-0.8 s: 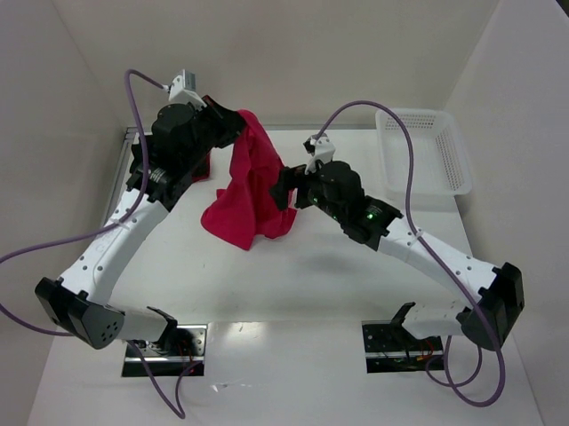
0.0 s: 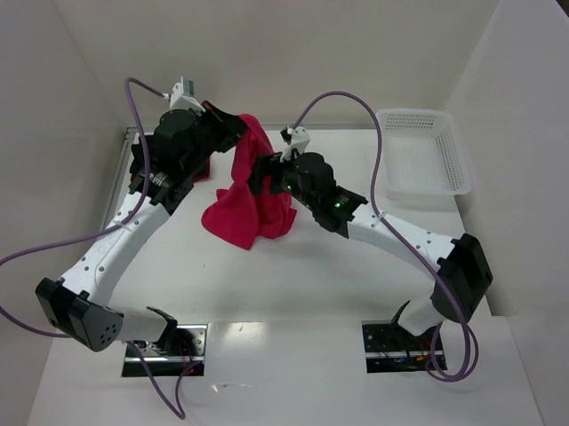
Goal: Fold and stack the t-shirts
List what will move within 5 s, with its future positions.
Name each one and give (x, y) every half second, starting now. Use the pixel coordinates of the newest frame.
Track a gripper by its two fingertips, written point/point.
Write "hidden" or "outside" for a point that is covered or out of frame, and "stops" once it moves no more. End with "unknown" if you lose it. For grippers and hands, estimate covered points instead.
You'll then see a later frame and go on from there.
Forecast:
crimson t-shirt: (250, 193) (256, 186) (263, 180) (277, 175) (302, 171) (306, 168) (310, 164) (298, 158) (286, 151) (274, 153) (271, 139)
robot's left gripper: (250, 119)/(250, 119) (246, 121)/(246, 121) (237, 125)/(237, 125) (224, 146)/(237, 136) (236, 184)/(257, 177) (279, 228)/(298, 233) (287, 231)/(301, 236) (293, 224)/(293, 224) (207, 132)/(207, 132) (142, 108)/(142, 108) (147, 99)/(147, 99)
robot's right gripper: (243, 173)/(269, 166) (247, 163)/(260, 160) (257, 151)/(257, 151) (283, 111)/(283, 111) (293, 96)/(293, 96) (299, 98)/(299, 98) (308, 97)/(308, 97) (321, 94)/(321, 94) (383, 99)/(383, 99) (402, 106)/(402, 106) (403, 113)/(403, 113)

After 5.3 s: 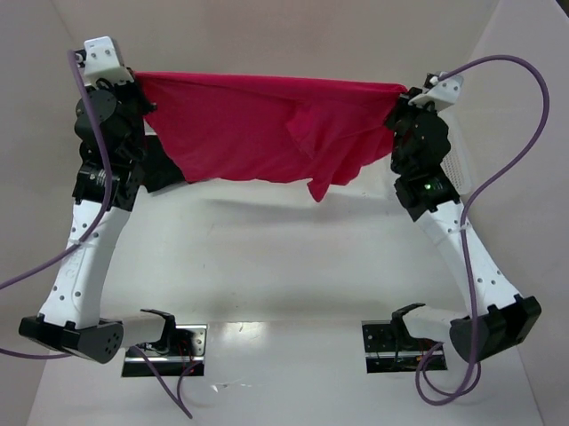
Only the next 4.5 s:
crimson t-shirt: (270, 128) (289, 146) (295, 153) (287, 148) (284, 185) (286, 225) (286, 237) (285, 235) stops
robot's left gripper: (131, 74)/(131, 74) (187, 109)/(187, 109) (203, 108)/(203, 108) (168, 100)/(168, 100) (126, 142)/(126, 142) (156, 139)/(156, 139) (192, 190)/(192, 190) (194, 181)/(194, 181) (198, 177)/(198, 177) (197, 177)/(197, 177)
robot's right gripper: (404, 92)/(404, 92) (417, 94)/(417, 94) (407, 111)/(407, 111) (413, 97)/(413, 97) (428, 127)/(428, 127) (403, 137)/(403, 137) (363, 196)/(363, 196) (338, 160)/(362, 169) (298, 207)/(321, 206) (312, 216)/(328, 215)

